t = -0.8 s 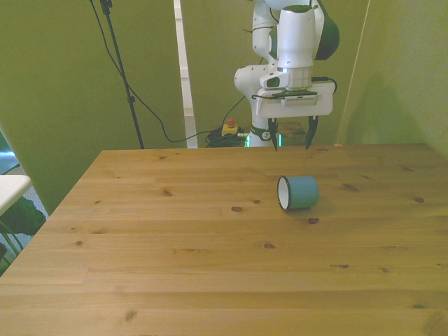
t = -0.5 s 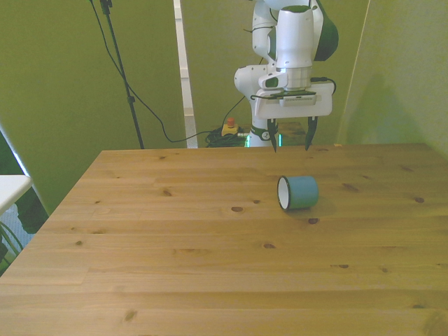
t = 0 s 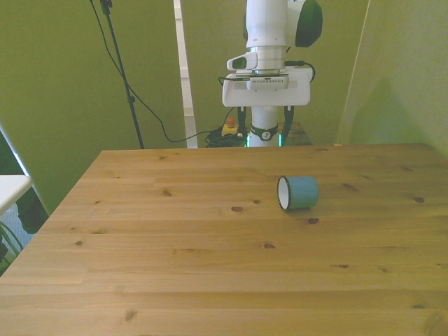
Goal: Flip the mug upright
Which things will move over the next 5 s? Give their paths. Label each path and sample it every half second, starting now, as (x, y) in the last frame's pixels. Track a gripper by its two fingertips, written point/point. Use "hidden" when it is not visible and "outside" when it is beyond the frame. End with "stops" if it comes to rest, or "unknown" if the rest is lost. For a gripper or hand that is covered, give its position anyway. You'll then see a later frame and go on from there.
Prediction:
blue enamel mug: (298, 192) (298, 192) (298, 192) (298, 192) (298, 192) (298, 192) (298, 192) (298, 192) (300, 191) (303, 188) (306, 186)
gripper: (251, 141)/(283, 140) (247, 153)/(279, 147) (254, 169)/(285, 159) (265, 183)/(294, 167) (277, 188)/(301, 166) (286, 190)/(305, 165) (296, 190)/(312, 162) (303, 185)/(316, 156) (305, 180)/(318, 151) (303, 179)/(315, 153) (303, 171)/(308, 159)

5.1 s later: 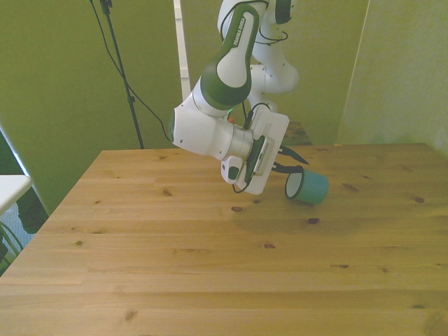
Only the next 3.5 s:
blue enamel mug: (307, 186) (302, 183) (290, 176) (280, 181) (276, 191) (270, 197) stops
gripper: (303, 169)/(307, 160) (300, 164)/(300, 163) (295, 150)/(295, 150) (284, 162)/(284, 162) (284, 171)/(284, 171) (286, 184)/(286, 184) (285, 185)/(286, 185) (282, 171)/(298, 169)

